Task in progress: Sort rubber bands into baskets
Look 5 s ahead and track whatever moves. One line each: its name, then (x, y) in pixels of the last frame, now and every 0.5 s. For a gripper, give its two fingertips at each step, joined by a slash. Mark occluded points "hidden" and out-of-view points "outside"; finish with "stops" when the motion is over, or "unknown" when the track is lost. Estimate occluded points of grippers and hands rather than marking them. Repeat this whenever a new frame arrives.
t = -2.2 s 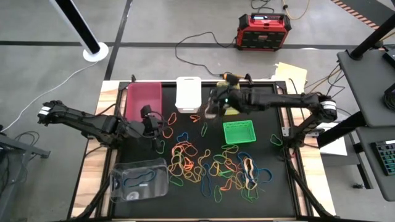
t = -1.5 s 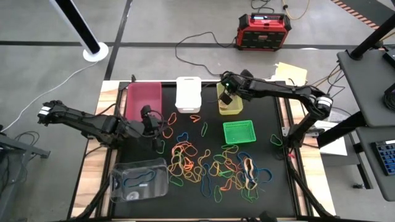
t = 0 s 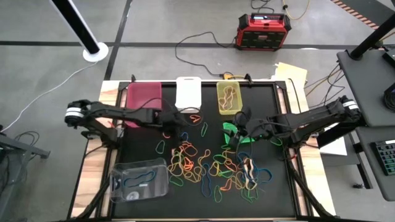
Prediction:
small blue rubber band: (182, 137) (182, 137) (182, 137) (183, 137) (182, 134) (170, 119) hidden hidden hidden (143, 111) (143, 111)
left gripper: (181, 142)/(173, 145) (184, 142)/(175, 146) (185, 142)/(177, 146) (184, 141)/(179, 144) (181, 138)/(179, 139) (170, 125)/(168, 127) (161, 118)/(158, 121) (154, 115)/(148, 118) (152, 127)/(146, 129) (151, 143)/(145, 144) (151, 146)/(144, 147)
right gripper: (223, 130)/(225, 146) (223, 130)/(225, 146) (223, 130)/(225, 146) (223, 130)/(225, 146) (223, 130)/(225, 146) (223, 130)/(225, 146) (221, 131)/(224, 146) (219, 131)/(222, 148) (210, 130)/(215, 143) (200, 128)/(206, 137) (197, 132)/(203, 138)

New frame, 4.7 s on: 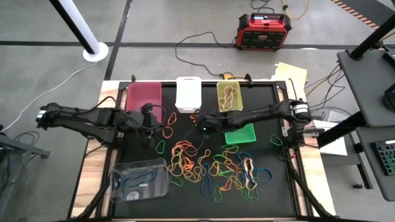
left gripper: (151, 146)/(144, 147) (152, 146)/(145, 147) (154, 145)/(147, 146) (156, 141)/(149, 142) (157, 134)/(150, 136) (158, 125)/(151, 127) (157, 125)/(150, 127) (157, 126)/(150, 128) stops
right gripper: (197, 129)/(202, 137) (197, 133)/(204, 138) (199, 134)/(205, 137) (201, 134)/(204, 136) (202, 131)/(204, 133) (204, 120)/(206, 121) (200, 111)/(202, 113) (195, 102)/(200, 106) (194, 106)/(200, 110) (195, 113)/(200, 118) (196, 120)/(201, 125)

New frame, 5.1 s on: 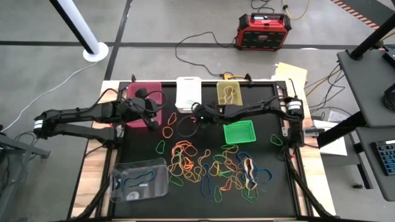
twisted orange rubber band: (195, 118) (195, 119) (196, 119) (201, 121) (224, 130) hidden hidden hidden hidden hidden hidden
left gripper: (157, 128)/(151, 131) (157, 128)/(151, 131) (157, 128)/(151, 131) (157, 128)/(151, 131) (158, 128)/(151, 131) (161, 130)/(153, 132) (164, 136)/(156, 138) (168, 143)/(160, 145) (178, 147)/(170, 150) (183, 148)/(176, 151) (183, 147)/(178, 150)
right gripper: (196, 121)/(201, 126) (197, 121)/(201, 126) (197, 122)/(200, 125) (203, 123)/(204, 125) (225, 130)/(226, 132) (230, 134)/(233, 137) (226, 133)/(231, 140) (221, 131)/(226, 143) (217, 128)/(222, 141) stops

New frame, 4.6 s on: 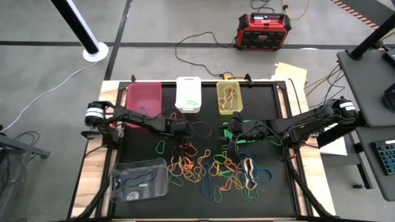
orange rubber band: (183, 144) (184, 145) (186, 144) (191, 139) (193, 135) (193, 135) (200, 133) (223, 131) hidden hidden (243, 137)
left gripper: (184, 148)/(177, 152) (183, 147)/(179, 150) (182, 146)/(180, 147) (185, 142)/(183, 143) (187, 137)/(186, 138) (188, 136)/(186, 138) (188, 133)/(182, 142) (186, 129)/(180, 141) (186, 132)/(179, 143) (181, 146)/(173, 150) (176, 152)/(168, 155)
right gripper: (218, 128)/(221, 140) (218, 128)/(221, 140) (217, 128)/(220, 140) (210, 130)/(212, 141) (199, 130)/(201, 141) (198, 131)/(199, 138) (204, 132)/(204, 134) (226, 132)/(227, 134) (236, 136)/(238, 139) (230, 136)/(235, 144) (222, 131)/(227, 146)

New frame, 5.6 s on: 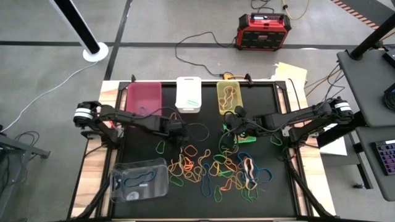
tan rubber band: (176, 163) (176, 163) (176, 163) (177, 160) (180, 155) (182, 150) (184, 145) (188, 142) stops
orange rubber band: (177, 150) (177, 150) (178, 150) (180, 148) (182, 146) (183, 144) (185, 142) (188, 136) (189, 133) stops
green rubber band: (179, 157) hidden hidden hidden hidden hidden (180, 149) stops
left gripper: (180, 155)/(171, 158) (180, 157)/(173, 160) (178, 157)/(175, 158) (180, 152)/(178, 153) (181, 148)/(179, 150) (182, 145)/(180, 147) (183, 142)/(181, 144) (184, 141)/(182, 143) (185, 142)/(183, 144) (186, 142)/(184, 144) (184, 138)/(182, 140)
right gripper: (222, 131)/(227, 146) (222, 131)/(227, 146) (222, 131)/(227, 146) (222, 131)/(227, 146) (217, 130)/(220, 143) (212, 129)/(213, 140) (208, 128)/(208, 138) stops

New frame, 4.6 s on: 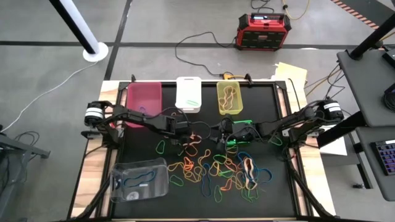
tan rubber band: (191, 141) (189, 140) (191, 136) (195, 133) (198, 132) (212, 129) (221, 112) (224, 107) (225, 105) stops
left gripper: (186, 142)/(184, 144) (183, 138)/(181, 139) (185, 133)/(184, 135) (188, 130)/(187, 132) (192, 128)/(188, 135) (189, 125)/(181, 140) (184, 132)/(175, 141) (183, 133)/(173, 141) (178, 138)/(170, 143) (180, 143)/(172, 147) (183, 149)/(175, 152)
right gripper: (208, 128)/(208, 138) (208, 128)/(208, 138) (206, 127)/(207, 139) (204, 127)/(206, 139) (202, 131)/(203, 134) (208, 129)/(209, 132) (220, 112)/(221, 113) (223, 105)/(224, 107) (220, 101)/(225, 108) (220, 110)/(225, 118) (220, 123)/(226, 131)

